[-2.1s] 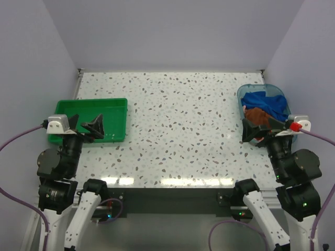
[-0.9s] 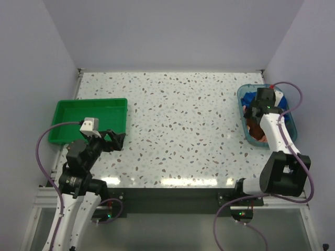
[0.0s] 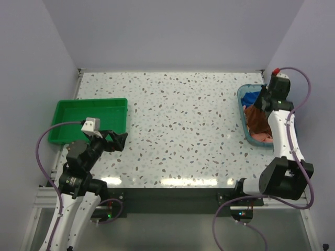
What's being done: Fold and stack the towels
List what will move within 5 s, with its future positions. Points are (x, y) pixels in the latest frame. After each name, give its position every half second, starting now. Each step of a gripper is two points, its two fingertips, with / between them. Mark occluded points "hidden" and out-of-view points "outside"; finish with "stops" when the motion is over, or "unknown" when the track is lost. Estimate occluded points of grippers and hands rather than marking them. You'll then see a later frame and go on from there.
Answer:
brown towel: (260, 119) (219, 78) (171, 121) (173, 142) (173, 142) (173, 142) (173, 142) (172, 135) (162, 135) (165, 139) (165, 142)
robot's left gripper: (110, 130)/(127, 133) (111, 131)/(128, 133) (114, 132)/(130, 134) (134, 131)/(148, 132) (138, 119)/(152, 118) (141, 122)/(151, 122) (149, 121)/(149, 121) (147, 113)/(147, 113) (144, 98)/(144, 98) (140, 113)/(140, 113) (139, 122)/(139, 122)
robot's right gripper: (258, 103)/(258, 103) (225, 39)/(225, 39) (193, 129)/(198, 128) (199, 141)/(210, 140) (194, 139)/(204, 138) (186, 133)/(196, 130) (179, 132)/(188, 128) (184, 123)/(184, 123) (172, 160)/(173, 159) (175, 146)/(180, 140) (176, 126)/(184, 122)

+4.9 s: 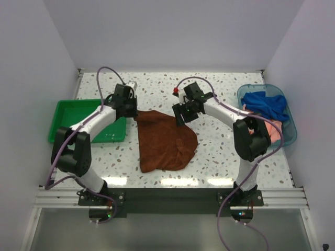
brown towel: (164, 141) (166, 147) (166, 147) (166, 147) (166, 147) (165, 145) (166, 112) (168, 74) (172, 90) (173, 113) (176, 109)
robot's left gripper: (138, 114)/(138, 114) (139, 149)/(139, 149) (138, 149)/(138, 149) (138, 148)/(138, 148) (138, 148)/(138, 148) (136, 145)/(136, 145) (137, 86)/(137, 86) (132, 48)/(132, 48) (116, 54)/(116, 54) (138, 43)/(138, 43) (147, 67)/(147, 67)
robot's right gripper: (177, 126)/(185, 122) (170, 120)/(177, 116) (163, 123)/(168, 119) (158, 119)/(163, 115) (158, 121)/(162, 118) (165, 116)/(165, 116) (187, 73)/(187, 73) (207, 42)/(207, 42) (232, 53)/(232, 53) (223, 45)/(223, 45) (200, 64)/(200, 64)

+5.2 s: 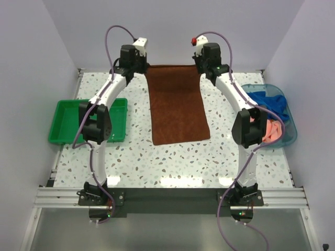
brown towel: (177, 105) (179, 113) (179, 116) (180, 118) (180, 120) (180, 121) (181, 123) stops
robot's left gripper: (148, 66)/(148, 66) (150, 87)/(150, 87) (153, 99)/(153, 99) (151, 101)/(151, 101) (154, 123)/(154, 123) (154, 132)/(154, 132) (156, 136)/(157, 136) (159, 140)/(160, 140) (156, 147)/(163, 151) (156, 144)/(165, 149) (163, 144)/(171, 149)
robot's right gripper: (200, 65)/(200, 65) (205, 83)/(205, 83) (208, 95)/(208, 95) (209, 95)/(209, 95) (208, 114)/(208, 114) (207, 123)/(207, 123) (208, 122)/(208, 122) (210, 123)/(210, 123) (214, 130)/(218, 130) (204, 122)/(214, 122) (199, 124)/(210, 123)

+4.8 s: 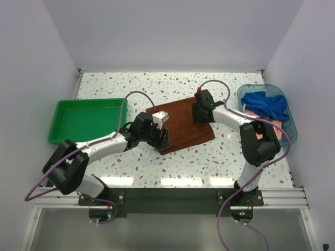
brown towel: (181, 125) (182, 125) (183, 126) (182, 126) (181, 126) (181, 125) (181, 125) (181, 125) (181, 125) (181, 124) (180, 115)
robot's left gripper: (162, 141)/(170, 145) (165, 150)/(172, 155) (163, 152)/(170, 157) (160, 150)/(168, 154) (156, 141)/(165, 145) (152, 146)/(161, 148) (150, 147)/(159, 147) (152, 148)/(159, 148) (154, 147)/(154, 147) (152, 127)/(152, 127) (155, 74)/(155, 74)
robot's right gripper: (197, 122)/(208, 121) (202, 128)/(213, 127) (209, 135)/(220, 135) (210, 134)/(221, 136) (202, 132)/(211, 134) (207, 142)/(211, 143) (205, 141)/(209, 142) (207, 142)/(207, 142) (207, 142)/(207, 142) (208, 126)/(208, 126) (211, 69)/(211, 69)

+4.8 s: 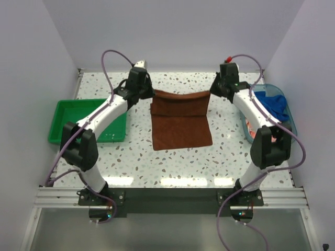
brown towel: (181, 120) (179, 103) (180, 117) (180, 122) (181, 125) (181, 129) (181, 133) (182, 133) (182, 137) stops
robot's left gripper: (154, 92)/(154, 92) (150, 62)/(150, 62) (151, 88)/(151, 88) (154, 130)/(154, 130) (153, 132)/(153, 132) (154, 133)/(154, 133) (153, 150)/(153, 150) (152, 134)/(152, 134) (151, 155)/(151, 155) (152, 154)/(152, 154) (152, 144)/(152, 144)
robot's right gripper: (211, 91)/(211, 91) (206, 53)/(206, 53) (208, 85)/(208, 85) (212, 124)/(212, 124) (211, 128)/(211, 128) (215, 129)/(215, 129) (213, 149)/(213, 149) (215, 136)/(215, 136) (213, 157)/(213, 157) (213, 158)/(213, 158) (217, 147)/(217, 147)

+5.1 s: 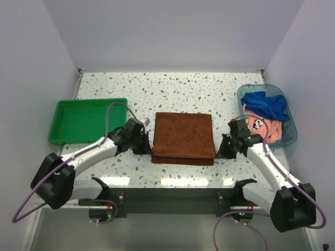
brown towel: (184, 139) (184, 141) (184, 141) (184, 141) (184, 141) (183, 134) (182, 127) (181, 123) (181, 125) stops
robot's left gripper: (152, 153)/(152, 153) (153, 158)/(153, 158) (152, 158)/(152, 158) (155, 149)/(155, 149) (155, 155)/(155, 155) (157, 138)/(157, 138) (153, 135)/(153, 135) (152, 136)/(152, 136) (151, 130)/(151, 130) (152, 146)/(152, 146) (140, 142)/(151, 142)
robot's right gripper: (216, 156)/(216, 156) (215, 163)/(215, 163) (214, 164)/(214, 164) (214, 154)/(214, 154) (211, 158)/(211, 158) (204, 141)/(204, 141) (208, 133)/(208, 133) (213, 137)/(213, 137) (214, 130)/(214, 130) (212, 147)/(212, 147) (211, 136)/(218, 139)

